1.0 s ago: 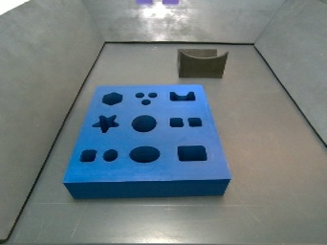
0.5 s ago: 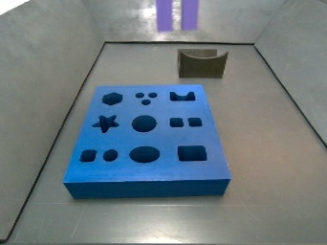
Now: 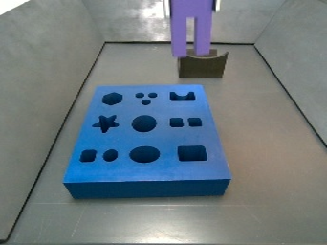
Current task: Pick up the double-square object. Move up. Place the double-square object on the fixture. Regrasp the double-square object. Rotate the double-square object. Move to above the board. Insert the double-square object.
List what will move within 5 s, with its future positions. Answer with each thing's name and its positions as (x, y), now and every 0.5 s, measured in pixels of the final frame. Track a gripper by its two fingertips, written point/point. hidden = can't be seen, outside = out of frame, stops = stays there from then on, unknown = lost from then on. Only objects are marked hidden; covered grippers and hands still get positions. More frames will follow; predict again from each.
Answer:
purple double-square peg: (192, 19) (192, 34) (189, 36) (190, 45) (189, 62) (186, 80) (183, 92) (185, 96) (187, 97) (187, 102) (185, 119)
gripper: (207, 11)/(179, 15) (206, 34)/(179, 38) (204, 35)/(178, 39) (204, 46)/(178, 50) (203, 68)/(178, 71) (200, 81)/(175, 84) (195, 98)/(171, 100) (199, 99)/(176, 102) (198, 98)/(175, 101) (201, 103)/(179, 106) (210, 112)/(162, 115)

